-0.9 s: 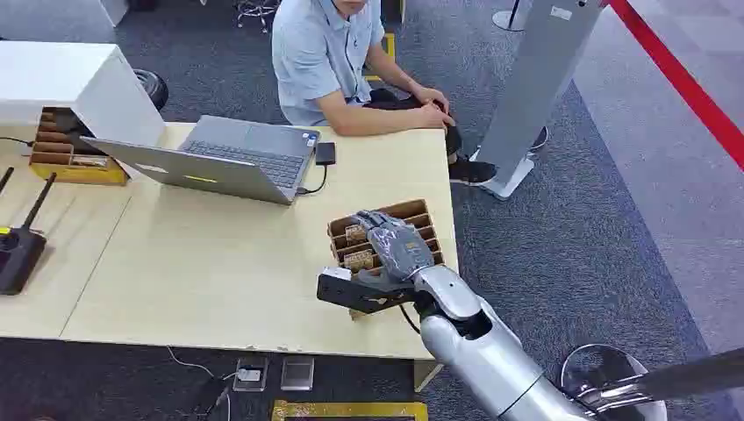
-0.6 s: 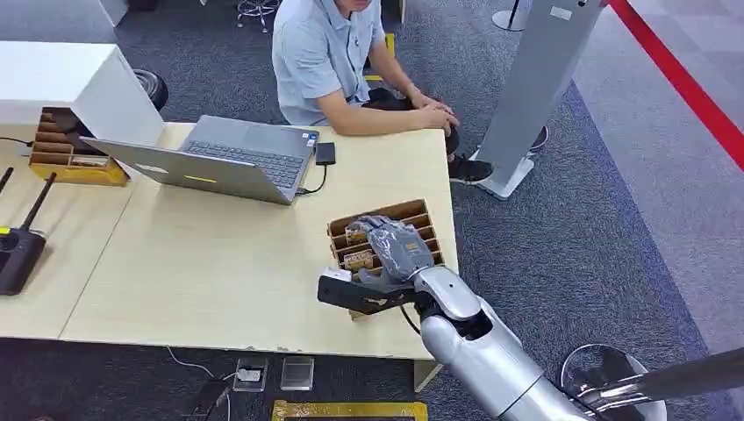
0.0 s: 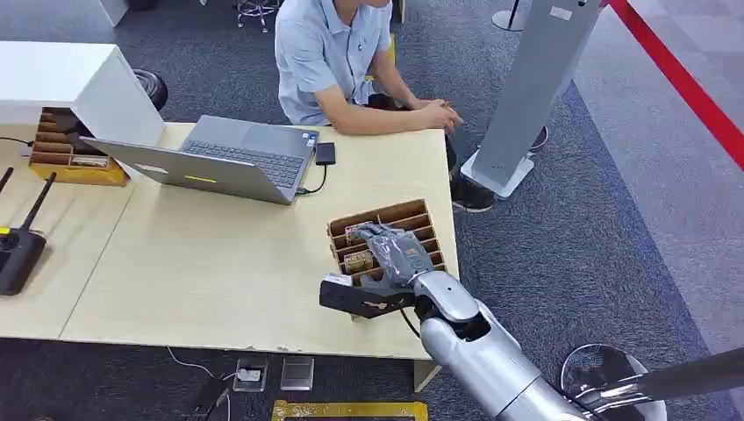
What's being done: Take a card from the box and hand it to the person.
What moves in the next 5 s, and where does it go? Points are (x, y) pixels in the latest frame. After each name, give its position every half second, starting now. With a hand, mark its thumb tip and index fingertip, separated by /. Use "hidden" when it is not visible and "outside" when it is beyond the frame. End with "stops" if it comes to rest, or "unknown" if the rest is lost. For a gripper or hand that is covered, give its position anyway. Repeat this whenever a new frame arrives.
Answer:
gold printed card: (358, 261) (358, 261) (359, 265) (362, 269) (362, 269) (367, 254) (386, 199) (409, 146) (415, 135) (411, 118) (409, 87)
gold printed card: hidden hidden hidden hidden hidden hidden hidden hidden (442, 85) (429, 86) (413, 87)
robot hand: (362, 279)/(353, 233) (363, 279)/(355, 244) (363, 277)/(359, 257) (364, 273)/(362, 265) (364, 272)/(362, 264) (370, 256)/(367, 249) (394, 200)/(391, 192) (418, 151)/(418, 142) (425, 142)/(427, 134) (414, 171)/(430, 134) (402, 201)/(438, 127)
human hand on the left: (448, 108)/(462, 120) (449, 106)/(460, 121) (449, 106)/(459, 119) (445, 110)/(458, 121) (444, 110)/(457, 122) (445, 109)/(458, 120) (451, 99)/(464, 107) (429, 97)/(439, 120) (409, 119)/(415, 140) (404, 111)/(411, 125) (402, 81)/(410, 98)
human hand on the right: (430, 108)/(449, 113) (429, 110)/(446, 115) (429, 110)/(448, 113) (429, 112)/(445, 114) (428, 112)/(444, 114) (428, 112)/(444, 114) (426, 112)/(443, 115) (432, 107)/(448, 110) (437, 89)/(450, 97) (427, 75)/(435, 90) (414, 70)/(417, 90)

